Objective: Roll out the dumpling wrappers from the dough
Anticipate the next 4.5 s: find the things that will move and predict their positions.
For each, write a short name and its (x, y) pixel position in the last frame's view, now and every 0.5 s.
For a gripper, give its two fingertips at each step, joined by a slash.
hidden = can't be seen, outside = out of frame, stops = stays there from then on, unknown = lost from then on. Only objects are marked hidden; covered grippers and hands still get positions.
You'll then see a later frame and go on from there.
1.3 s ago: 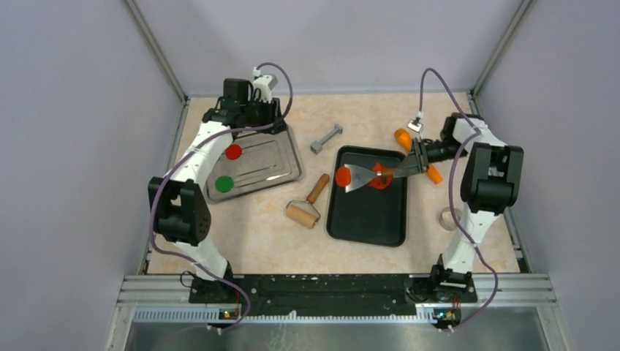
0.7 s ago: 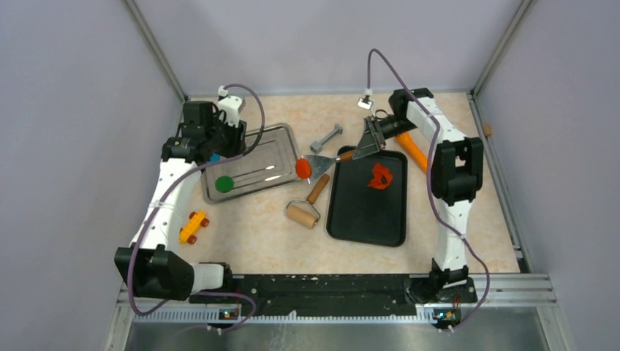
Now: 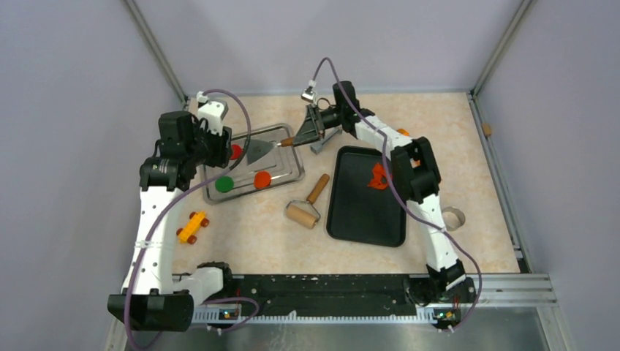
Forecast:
metal scraper with wooden handle: (274, 146) (273, 151) (319, 138) (326, 161) (326, 165) (303, 189) (264, 237) (268, 242) stops
robot's left gripper: (219, 147)/(232, 151) (220, 153)/(233, 156) (273, 153)/(283, 166) (330, 162)/(331, 181) (339, 164)/(339, 168) (305, 185)/(306, 190) (269, 243)/(268, 248) (274, 235)/(271, 247) (268, 179)/(286, 196) (237, 124)/(265, 132)
robot's right gripper: (291, 144)/(292, 145) (291, 147)/(292, 148) (338, 138)/(340, 137) (342, 161)/(344, 161) (344, 165)/(345, 165) (374, 143)/(383, 147) (394, 141)/(408, 143) (400, 146)/(418, 144) (414, 154)/(440, 156) (425, 94)/(455, 95)

